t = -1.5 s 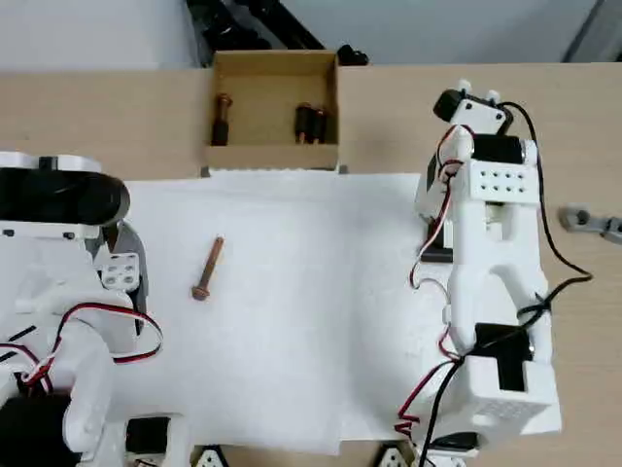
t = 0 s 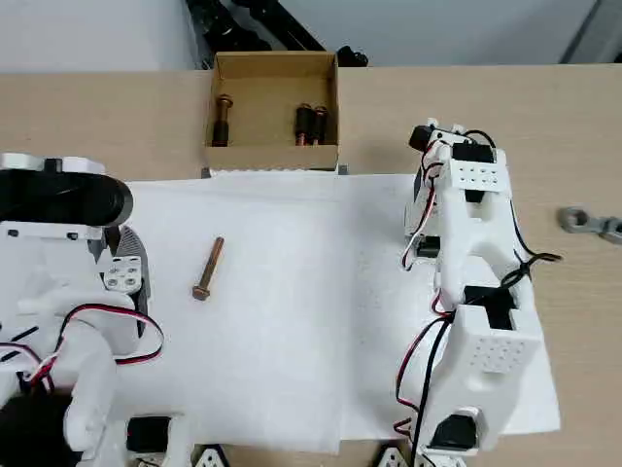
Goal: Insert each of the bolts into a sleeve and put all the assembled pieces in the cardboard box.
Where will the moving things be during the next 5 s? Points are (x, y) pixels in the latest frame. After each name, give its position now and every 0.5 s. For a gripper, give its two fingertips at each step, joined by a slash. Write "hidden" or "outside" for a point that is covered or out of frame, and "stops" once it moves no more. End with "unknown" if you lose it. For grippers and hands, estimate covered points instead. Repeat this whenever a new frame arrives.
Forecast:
copper bolt: (112, 222) (112, 222) (112, 222) (112, 222) (112, 222) (112, 222) (112, 222) (112, 222) (112, 222) (103, 211) (130, 192)
black sleeve: (433, 249) (432, 244) (431, 239) (431, 236) (431, 236) (421, 262) (405, 305) (369, 356) (365, 368) stops
left gripper: (107, 227)/(125, 226) (107, 227)/(126, 226) (107, 227)/(126, 226) (107, 227)/(126, 226) (107, 227)/(126, 226) (107, 227)/(126, 226) (107, 227)/(126, 226) (107, 227)/(126, 226) (107, 227)/(126, 226) (101, 214)/(119, 211) (127, 195)/(148, 192)
right gripper: (421, 233)/(452, 239) (420, 230)/(451, 235) (418, 227)/(450, 231) (418, 226)/(450, 230) (418, 226)/(450, 230) (419, 226)/(450, 230) (422, 227)/(450, 232) (425, 228)/(447, 233) (433, 227)/(455, 232) (461, 197)/(485, 200) (435, 201)/(460, 200)

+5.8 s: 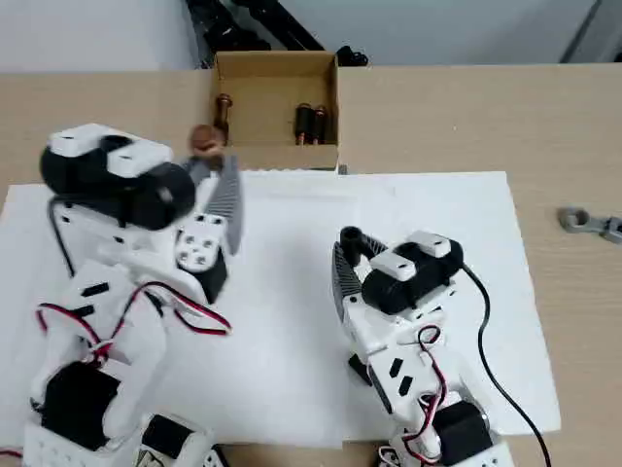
copper bolt: (210, 153) (276, 179) (341, 204) (323, 184) (327, 193) (328, 197) (330, 202) (328, 206) (323, 210) (312, 209) (302, 203)
black sleeve: (351, 245) hidden hidden (330, 250) (330, 250) hidden hidden hidden hidden hidden (328, 243)
left gripper: (202, 159)/(231, 156) (269, 183)/(296, 182) (335, 207)/(361, 209) (316, 190)/(338, 191) (319, 198)/(341, 199) (321, 202)/(342, 204) (323, 207)/(343, 210) (321, 211)/(341, 213) (316, 215)/(336, 215) (308, 214)/(328, 212) (299, 204)/(322, 200)
right gripper: (337, 243)/(362, 235) (329, 247)/(355, 238) (322, 251)/(348, 240) (317, 245)/(340, 233) (317, 246)/(341, 233) (316, 247)/(340, 234) (315, 248)/(339, 236) (314, 248)/(338, 236) (313, 247)/(336, 236) (313, 245)/(335, 233) (315, 242)/(337, 229)

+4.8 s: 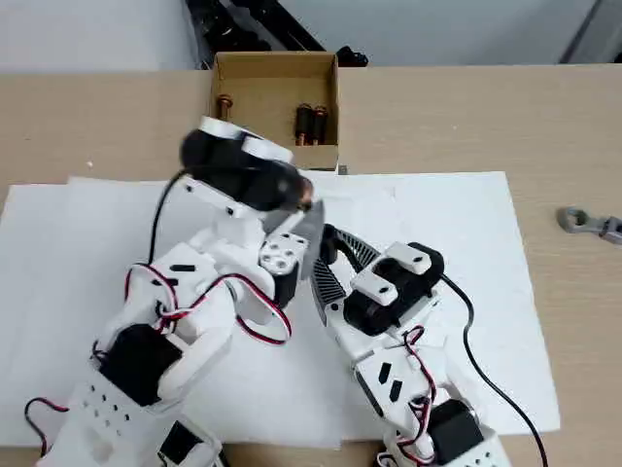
copper bolt: (302, 201) (301, 205) (302, 195) (308, 178) (312, 186) (316, 191) (320, 193) (324, 196) (325, 204) (325, 216) (325, 229)
left gripper: (299, 204)/(322, 200) (299, 203)/(323, 198) (294, 190)/(322, 189) (296, 174)/(327, 179) (301, 180)/(331, 189) (305, 185)/(334, 195) (308, 189)/(337, 198) (312, 192)/(340, 201) (313, 199)/(347, 212) (312, 209)/(357, 227) (310, 218)/(366, 242)

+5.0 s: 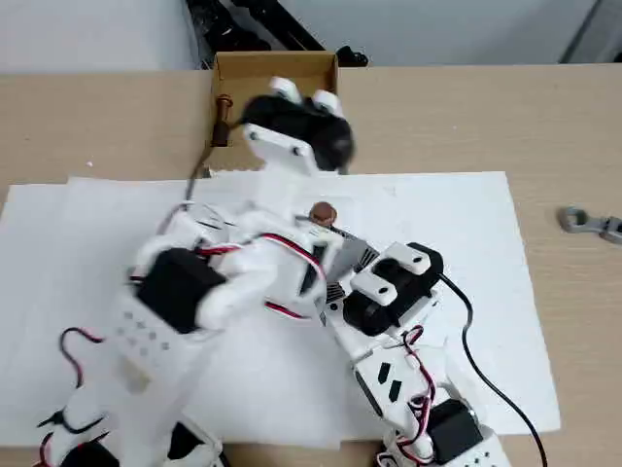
copper bolt: (325, 229) (328, 202) (296, 101) hidden hidden hidden hidden (290, 116) stops
black sleeve: hidden (328, 210) (298, 108) hidden hidden hidden hidden (290, 114) stops
left gripper: (310, 218)/(366, 242) (230, 174)/(290, 179) (136, 173)/(155, 175) (131, 230)/(151, 233) (138, 240)/(161, 244) (155, 246)/(182, 245) (171, 251)/(203, 245) (185, 256)/(219, 247) (186, 257)/(218, 258) (188, 259)/(217, 268) (195, 265)/(216, 274)
right gripper: (315, 242)/(337, 230) (312, 201)/(340, 192) (286, 107)/(309, 98) (272, 105)/(294, 97) (274, 116)/(298, 110) (311, 110)/(338, 106) (348, 103)/(377, 102) (379, 108)/(409, 109) (384, 158)/(411, 160) (388, 203)/(414, 206) (392, 227)/(418, 228)

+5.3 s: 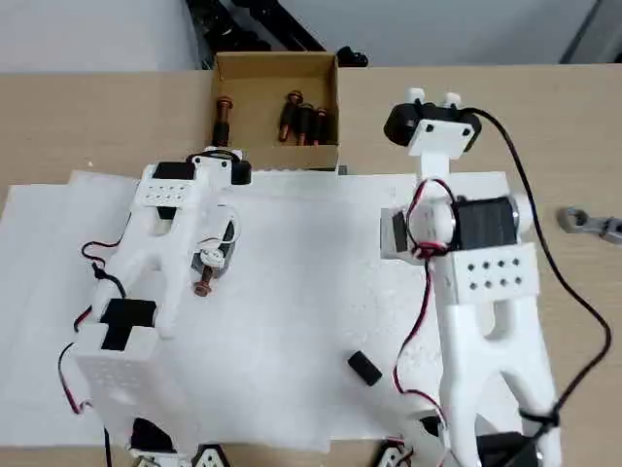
copper bolt: (211, 267) (224, 268) (227, 270) (226, 294) (224, 309) (224, 310) (224, 310) (224, 311) (223, 316) (218, 324) (215, 331)
white paper sheet: (202, 312) (203, 312) (203, 312) (203, 312) (203, 312) (203, 312) (203, 312) (203, 312) (202, 310) (201, 303) (199, 298)
left gripper: (199, 269)/(216, 277) (213, 270)/(231, 280) (208, 270)/(215, 290) (204, 288)/(207, 306) (198, 296)/(207, 309) (189, 289)/(219, 293) (188, 298)/(230, 293) (196, 318)/(236, 309) (196, 308)/(232, 305) (194, 284)/(221, 292) (190, 264)/(207, 283)
right gripper: (394, 241)/(420, 241) (397, 257)/(423, 256) (425, 280)/(449, 281) (434, 297)/(458, 300) (438, 305)/(463, 310) (436, 301)/(460, 307) (428, 297)/(453, 303) (419, 295)/(443, 300) stops

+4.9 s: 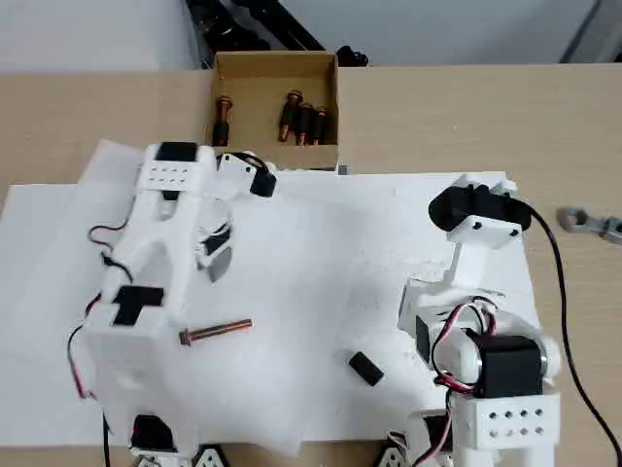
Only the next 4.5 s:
copper bolt: (215, 331) (215, 331) (215, 331) (215, 331) (215, 331) (216, 330) (217, 325) (220, 317) (237, 321) (247, 350)
white paper sheet: (199, 298) (199, 298) (199, 298) (199, 298) (199, 298) (199, 297) (194, 288) (195, 274) (228, 279) (220, 304)
left gripper: (192, 265)/(213, 282) (186, 289)/(194, 312) (187, 326)/(193, 357) (192, 325)/(199, 363) (196, 325)/(203, 364) (197, 324)/(206, 364) (200, 320)/(210, 353) (205, 314)/(211, 335) (215, 313)/(218, 337) (213, 334)/(217, 368)

